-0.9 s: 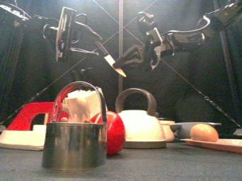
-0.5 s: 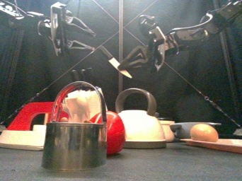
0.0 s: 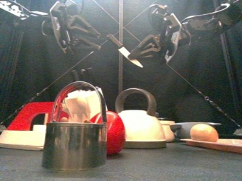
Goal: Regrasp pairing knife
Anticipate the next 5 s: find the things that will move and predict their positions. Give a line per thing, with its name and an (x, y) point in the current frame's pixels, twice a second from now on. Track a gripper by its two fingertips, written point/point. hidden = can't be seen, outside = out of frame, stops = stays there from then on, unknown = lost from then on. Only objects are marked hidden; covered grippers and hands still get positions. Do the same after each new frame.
black-handled paring knife: (124, 51) (127, 52) (128, 53) (129, 53) (131, 54) (134, 53) (133, 54) (132, 55) (132, 55) (132, 56) (133, 54)
left gripper: (99, 36)/(100, 48) (107, 38)/(106, 48) (106, 31)/(102, 39) (104, 37)/(99, 41) (122, 23)/(119, 29) (109, 25)/(108, 34) (107, 28)/(107, 39) (118, 33)/(116, 43) (122, 38)/(120, 44) (123, 41)/(122, 45) (124, 40)/(122, 44)
right gripper: (128, 56)/(130, 58) (130, 57)/(132, 59) (132, 58)/(133, 60) (133, 58)/(134, 60) (136, 59)/(137, 61) (138, 58)/(139, 60) (137, 60)/(139, 62) (137, 61)/(138, 63) (137, 61)/(138, 63) (137, 62)/(138, 64) (137, 59)/(137, 65)

